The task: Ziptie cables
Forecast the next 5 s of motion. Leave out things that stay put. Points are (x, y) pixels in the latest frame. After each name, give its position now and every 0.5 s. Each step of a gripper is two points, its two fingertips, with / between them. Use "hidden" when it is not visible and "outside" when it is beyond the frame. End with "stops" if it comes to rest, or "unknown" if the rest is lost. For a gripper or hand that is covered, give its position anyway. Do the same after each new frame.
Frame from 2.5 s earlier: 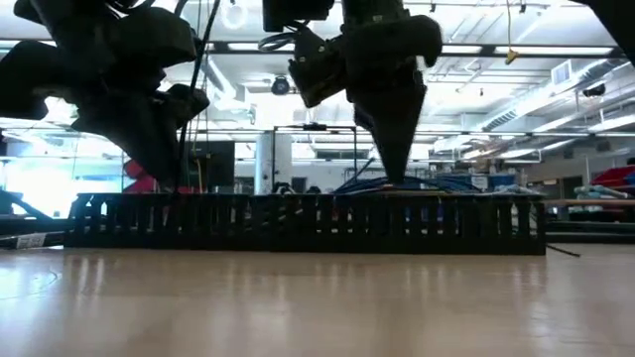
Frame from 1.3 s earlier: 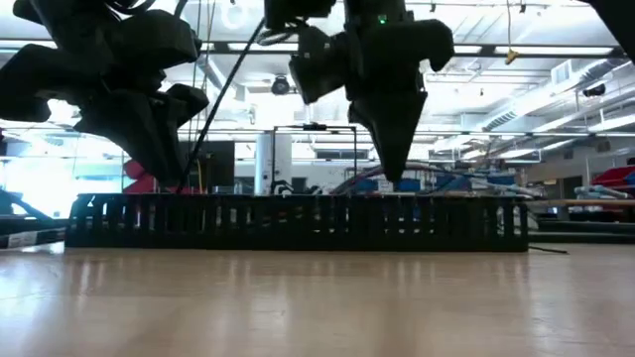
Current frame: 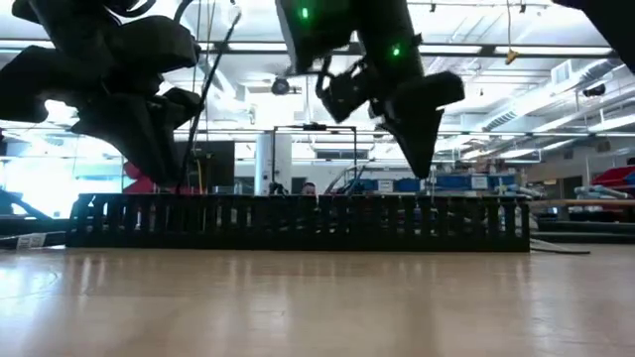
bundle of multicoloured cables: (303, 221) (303, 221) (303, 221) (306, 221) (311, 221) stops
left gripper: (171, 187)/(181, 183) (147, 200)/(170, 193) (149, 206)/(168, 199) (155, 206)/(171, 199) (158, 206)/(172, 199) (166, 198)/(178, 192) (177, 185)/(188, 180) (189, 172)/(197, 168) (190, 171)/(198, 167) (188, 176)/(196, 172) (186, 181)/(194, 176)
right gripper: (420, 179)/(427, 178) (448, 196)/(455, 195) (461, 205)/(469, 205) (470, 203)/(479, 203) (487, 193)/(494, 192) (442, 179)/(449, 180) (356, 163)/(363, 168) (270, 148)/(278, 156) (219, 154)/(227, 163) (192, 174)/(200, 182) (180, 187)/(189, 194)

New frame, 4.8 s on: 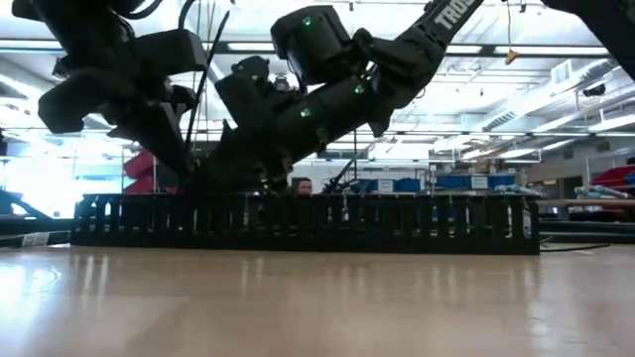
black slotted cable duct: (307, 223) (310, 223) (313, 223) (314, 223) (314, 223) (314, 223) (306, 218) (301, 214) (301, 213) (291, 216) (299, 216)
black zip tie: (192, 117) (192, 117) (191, 117) (196, 120) (202, 124) (204, 127) (207, 128) (209, 127) (209, 124) (226, 134) (215, 129)
bundle of multicoloured cables: (313, 223) (315, 223) (317, 223) (317, 223) (317, 223) (317, 223) (310, 218) (303, 214) (300, 213) stops
left gripper: (186, 180)/(193, 176) (186, 181)/(194, 176) (186, 182)/(194, 177) (190, 183)/(197, 178) (194, 184)/(201, 179) (197, 186)/(203, 181) (198, 187)/(205, 182) (195, 188)/(203, 184) (189, 188)/(198, 185) (179, 215)/(192, 210) (202, 189)/(211, 184)
right gripper: (180, 188)/(189, 195) (182, 185)/(190, 193) (184, 182)/(192, 190) (189, 185)/(196, 193) (198, 197)/(206, 204) (205, 208)/(218, 217) (202, 204)/(218, 216) stops

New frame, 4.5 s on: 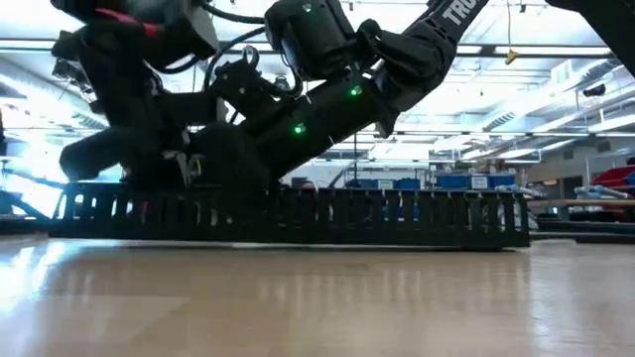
black slotted cable duct: (291, 216) (299, 216) (302, 215) (306, 213) (310, 212) (311, 212) (307, 220) (307, 222) (307, 222) (304, 222) (301, 222)
bundle of multicoloured cables: (296, 211) (299, 210) (300, 209) (302, 207) (307, 206) (312, 205) (306, 212) stops
left gripper: (179, 215)/(192, 210) (202, 189)/(211, 184) (205, 186)/(213, 181) (207, 183)/(215, 178) (213, 178)/(221, 173) (209, 180)/(217, 176) (204, 181)/(212, 177) (203, 182)/(211, 177) (203, 182)/(210, 177) (197, 188)/(205, 183) (192, 193)/(200, 188)
right gripper: (200, 205)/(217, 217) (198, 203)/(215, 215) (199, 201)/(216, 213) (200, 199)/(216, 211) (201, 198)/(217, 210) (201, 197)/(216, 209) (185, 186)/(200, 194) (185, 187)/(201, 195) (191, 191)/(207, 200) (191, 194)/(207, 204) (183, 194)/(201, 203)

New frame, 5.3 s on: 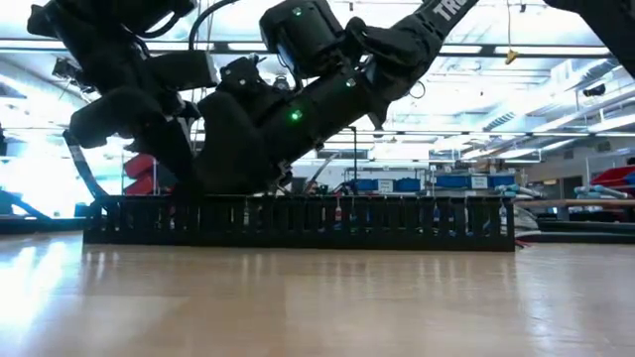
black zip tie: (218, 137) (220, 137) (222, 137) (223, 137) (224, 137) (224, 131) (224, 125) stops
bundle of multicoloured cables: (303, 214) (300, 214) (299, 214) (300, 214) (301, 214) (296, 215) stops
left gripper: (192, 193)/(200, 188) (196, 188)/(204, 183) (197, 186)/(205, 181) (198, 189)/(206, 184) (199, 190)/(207, 185) (201, 185)/(209, 180) (203, 179)/(211, 175) (203, 181)/(211, 176) (205, 189)/(213, 184) stops
right gripper: (176, 189)/(193, 198) (175, 191)/(192, 199) (174, 192)/(190, 200) (175, 192)/(191, 200) (177, 193)/(192, 201) (171, 192)/(186, 200) (164, 189)/(179, 197) (166, 186)/(181, 195) (161, 177)/(177, 186) (162, 171)/(180, 182) (164, 167)/(186, 180)

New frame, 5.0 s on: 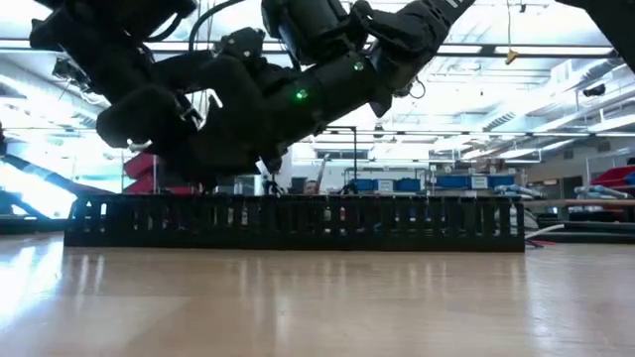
black slotted cable duct: (295, 222) (310, 222) (320, 222) (321, 222) stops
black zip tie: (224, 123) (227, 122) (230, 121) (231, 121) (230, 121) (231, 123) (235, 126) stops
bundle of multicoloured cables: (295, 215) (307, 220) (316, 224) (317, 224) (317, 224) (318, 224) (319, 224) stops
left gripper: (207, 187)/(215, 182) (208, 181)/(216, 176) (209, 177)/(217, 172) (210, 177)/(218, 172) (211, 177)/(219, 172) (213, 178)/(221, 173) (214, 184)/(222, 179) (214, 184)/(222, 179) (216, 185)/(223, 180) (218, 186)/(226, 181) (220, 187)/(228, 182)
right gripper: (164, 167)/(186, 180) (169, 174)/(192, 184) (185, 188)/(203, 196) (196, 199)/(209, 206) (196, 200)/(209, 208) stops

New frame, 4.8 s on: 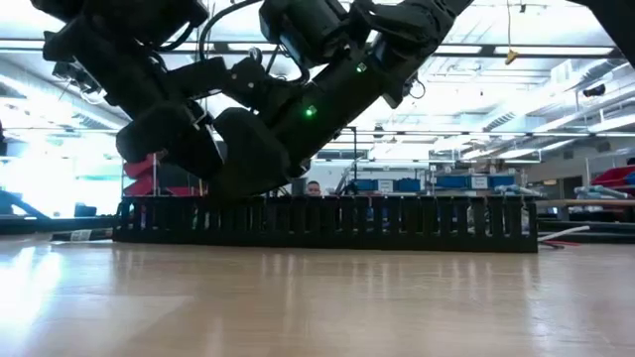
black slotted cable duct: (326, 222) (326, 222) (329, 222) (320, 220) (312, 219) (306, 219) (293, 221) (290, 221) (284, 221) stops
bundle of multicoloured cables: (323, 224) (323, 224) (326, 224) (322, 217) (317, 214) (312, 215) (297, 217) (294, 217) (289, 218) stops
right gripper: (200, 201)/(212, 209) (200, 201)/(212, 209) (201, 201)/(213, 209) (193, 199)/(206, 207) (188, 199)/(202, 208) (185, 195)/(198, 202) (179, 186)/(191, 193) (177, 185)/(189, 192) (174, 183)/(187, 190) (164, 177)/(180, 185) (158, 184)/(176, 190)

